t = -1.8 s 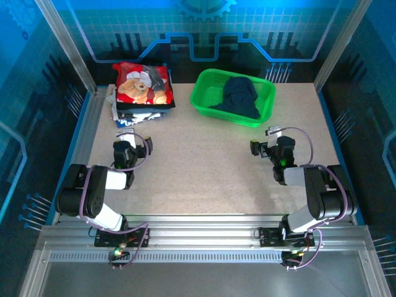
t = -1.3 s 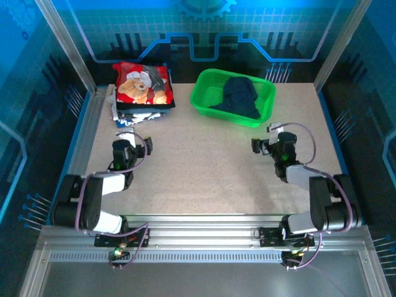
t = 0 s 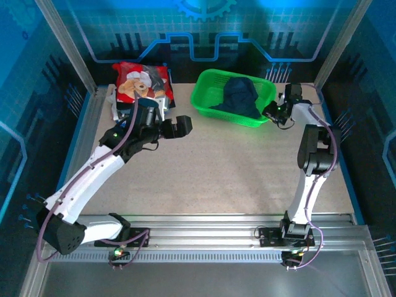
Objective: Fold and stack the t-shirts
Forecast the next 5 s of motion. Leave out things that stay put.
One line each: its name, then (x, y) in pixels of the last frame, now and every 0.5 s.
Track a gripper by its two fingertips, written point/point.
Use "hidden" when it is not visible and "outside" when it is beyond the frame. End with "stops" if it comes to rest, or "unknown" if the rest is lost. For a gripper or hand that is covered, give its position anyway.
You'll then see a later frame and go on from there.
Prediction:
navy blue t-shirt: (239, 99) (229, 124) (221, 148) (214, 131) (206, 104) (208, 119) (211, 144) (213, 154) (213, 154) (213, 153) (216, 142)
green plastic basket: (233, 98) (223, 123) (215, 147) (232, 141) (255, 129) (277, 121) (299, 114) (308, 111) stops
left gripper: (187, 119)/(186, 123) (215, 116)/(211, 126) (226, 135)/(218, 144) (216, 121)/(210, 128) (201, 97)/(200, 103) (198, 100)/(193, 107) (197, 110)/(187, 118) (192, 133)/(177, 144) (190, 161)/(172, 173) (197, 163)/(187, 170) (191, 137)/(190, 141)
right gripper: (264, 114)/(266, 117) (258, 139)/(260, 142) (252, 165)/(254, 168) (262, 163)/(264, 166) (276, 155)/(278, 158) (284, 145)/(286, 157) (290, 134)/(292, 157) (270, 145)/(274, 164) (239, 166)/(247, 171) (237, 161)/(242, 164) (243, 138)/(244, 141)

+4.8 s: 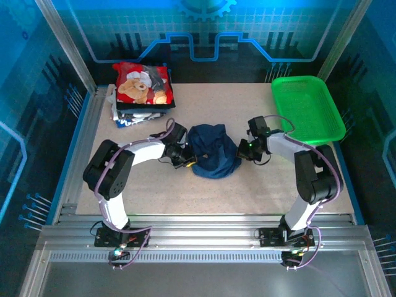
navy blue t-shirt: (213, 151) (220, 127) (210, 116) (210, 118) (214, 150) (211, 152) (206, 151) stops
left gripper: (196, 160)/(194, 163) (183, 101)/(184, 106) (164, 66)/(166, 72) (162, 82)/(163, 88) (167, 142)/(167, 145) (172, 149)/(167, 153) (188, 160)/(174, 169) (206, 167)/(189, 177) (209, 170)/(200, 175) (202, 163)/(199, 165) (187, 158)/(179, 164)
right gripper: (238, 154)/(240, 157) (250, 114)/(251, 118) (257, 78)/(256, 84) (260, 84)/(260, 90) (249, 128)/(252, 132) (245, 132)/(253, 137) (249, 142)/(263, 149) (250, 144)/(265, 152) (249, 146)/(263, 154) (243, 148)/(254, 155) (249, 138)/(253, 141)

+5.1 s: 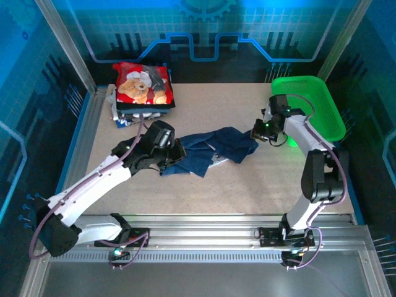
navy blue t-shirt: (204, 150) (204, 150) (204, 150) (206, 149) (204, 152) (201, 155) (200, 155) (200, 155) (200, 153) (200, 140) (200, 128)
left gripper: (184, 158)/(174, 165) (204, 173)/(189, 179) (202, 176)/(196, 178) (193, 165)/(190, 168) (176, 168)/(173, 170) (157, 174)/(154, 176) (153, 176)/(150, 179) (153, 177)/(150, 179) (150, 166)/(148, 169) (137, 116)/(137, 120) (124, 65)/(126, 72)
right gripper: (251, 135)/(254, 138) (253, 140)/(256, 142) (253, 140)/(256, 142) (258, 134)/(259, 136) (240, 148)/(246, 148) (217, 168)/(228, 164) (225, 174)/(237, 173) (224, 175)/(234, 176) (233, 167)/(236, 169) (265, 124)/(267, 128) (297, 82)/(298, 87)

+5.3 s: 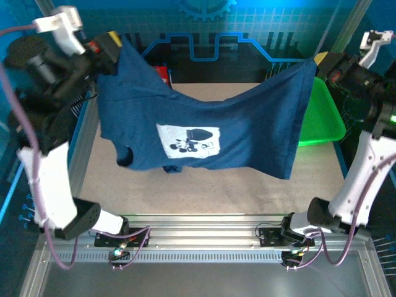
navy blue t-shirt: (200, 121) (196, 81) (197, 63) (212, 127) (218, 167) (218, 167) (217, 164) (213, 150) (212, 139) stops
left gripper: (116, 35)/(119, 43) (115, 17)/(118, 23) (121, 31)/(123, 36) (145, 156)/(143, 162) (150, 183)/(137, 199) (161, 172)/(148, 189) (179, 153)/(170, 162) (173, 136)/(166, 145) (171, 118)/(160, 129) (159, 128)/(146, 146) (157, 162)/(149, 179)
right gripper: (316, 56)/(316, 62) (317, 41)/(317, 46) (312, 51)/(312, 55) (288, 147)/(291, 152) (288, 169)/(296, 180) (283, 163)/(294, 177) (270, 151)/(282, 161) (263, 146)/(270, 152) (255, 123)/(265, 131) (260, 115)/(275, 124) (268, 138)/(283, 147)

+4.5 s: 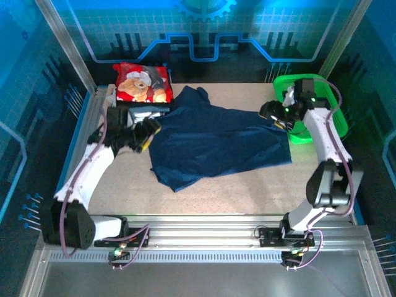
green plastic basket: (310, 109) (310, 109) (310, 109) (310, 109) (310, 108) (307, 103) (304, 100) (300, 97) (302, 103) stops
left gripper: (159, 128)/(146, 146) (157, 162)/(149, 179) (156, 162)/(151, 172) (154, 161)/(152, 166) (153, 161)/(150, 166) (152, 162)/(149, 167) (152, 163)/(149, 167) (151, 163)/(148, 166) (150, 162)/(148, 166) (147, 161)/(145, 165) (143, 171)/(140, 175)
right gripper: (260, 115)/(275, 124) (268, 138)/(283, 147) (271, 141)/(286, 151) (273, 143)/(287, 153) (271, 141)/(284, 148) (271, 139)/(282, 145) (272, 141)/(281, 145) (273, 143)/(279, 146) (278, 137)/(281, 139) (281, 141)/(284, 142) (283, 157)/(285, 159)

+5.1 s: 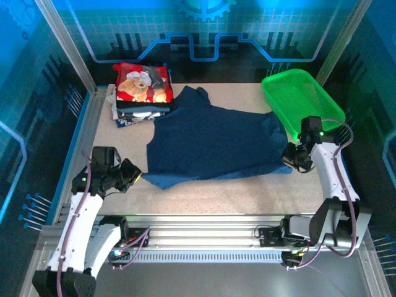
left gripper: (142, 173)/(139, 177) (136, 176)/(134, 179) (142, 157)/(139, 160) (147, 143)/(144, 145) (152, 134)/(149, 136) (157, 125)/(154, 127) (162, 120)/(158, 122) (166, 116)/(162, 118) (170, 112)/(166, 115) (176, 109)/(157, 118) (163, 140)/(147, 153)
right gripper: (283, 161)/(285, 163) (282, 170)/(284, 172) (281, 161)/(284, 164) (281, 157)/(284, 159) (281, 156)/(284, 158) (281, 155)/(284, 156) (281, 155)/(285, 157) (280, 155)/(287, 159) (280, 156)/(289, 160) (276, 148)/(292, 154) (261, 156)/(281, 164)

